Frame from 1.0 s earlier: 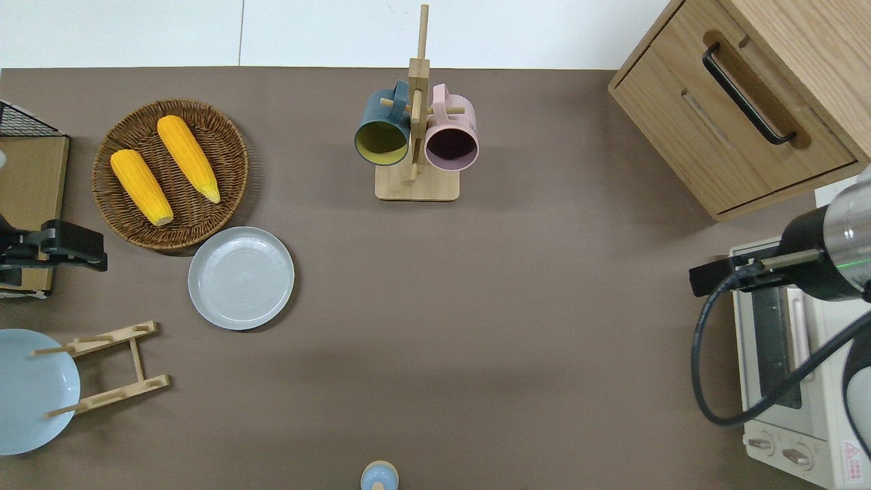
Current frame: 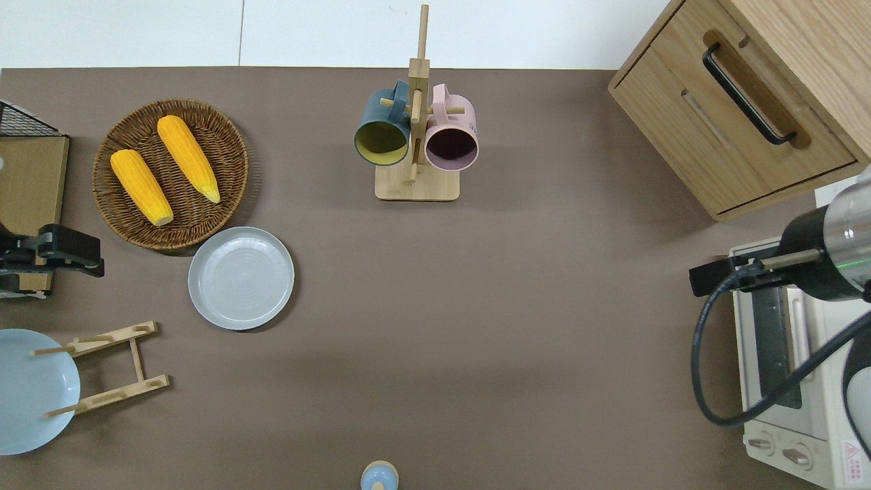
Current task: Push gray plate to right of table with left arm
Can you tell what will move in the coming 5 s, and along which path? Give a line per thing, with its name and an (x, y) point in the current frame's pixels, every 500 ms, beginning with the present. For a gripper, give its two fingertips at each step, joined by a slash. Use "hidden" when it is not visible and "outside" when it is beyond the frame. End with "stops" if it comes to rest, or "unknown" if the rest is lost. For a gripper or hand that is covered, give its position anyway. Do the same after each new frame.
gray plate: (241, 278) (241, 278) (241, 278) (241, 278) (241, 278) (241, 278) (241, 278) (244, 276) (252, 273) (284, 276) (343, 287)
left gripper: (102, 275)/(102, 264) (112, 269)/(112, 259) (127, 260)/(127, 251) (162, 270)/(162, 261) (203, 280)/(203, 271) (210, 285)/(210, 276) (202, 287)/(203, 278) (202, 287)/(204, 277) (211, 285)/(212, 276) (246, 289)/(247, 280) (312, 299)/(314, 290)

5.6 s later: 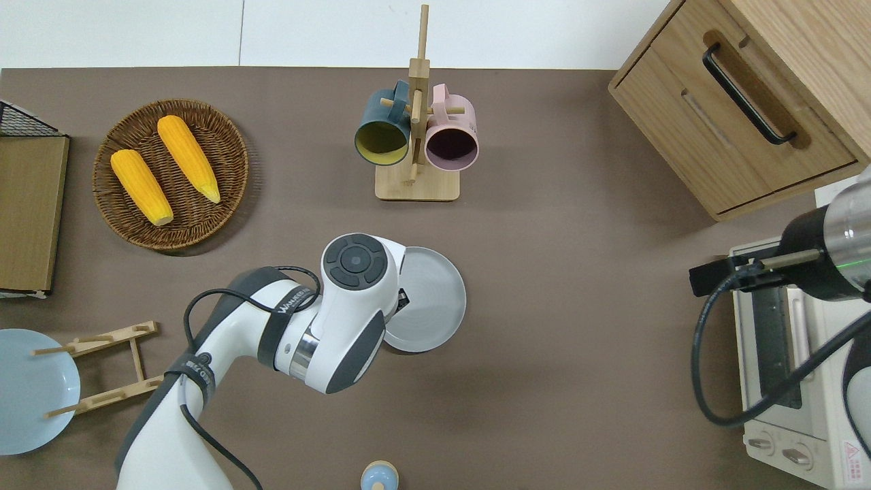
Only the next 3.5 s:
gray plate: (415, 299) (460, 322) (509, 347) stops
left gripper: (391, 310)/(393, 302) (441, 331)/(444, 323) (495, 353)/(498, 344) (501, 347)/(503, 339) (495, 333)/(497, 325) (452, 332)/(455, 323) (343, 324)/(348, 314) (229, 323)/(233, 313)

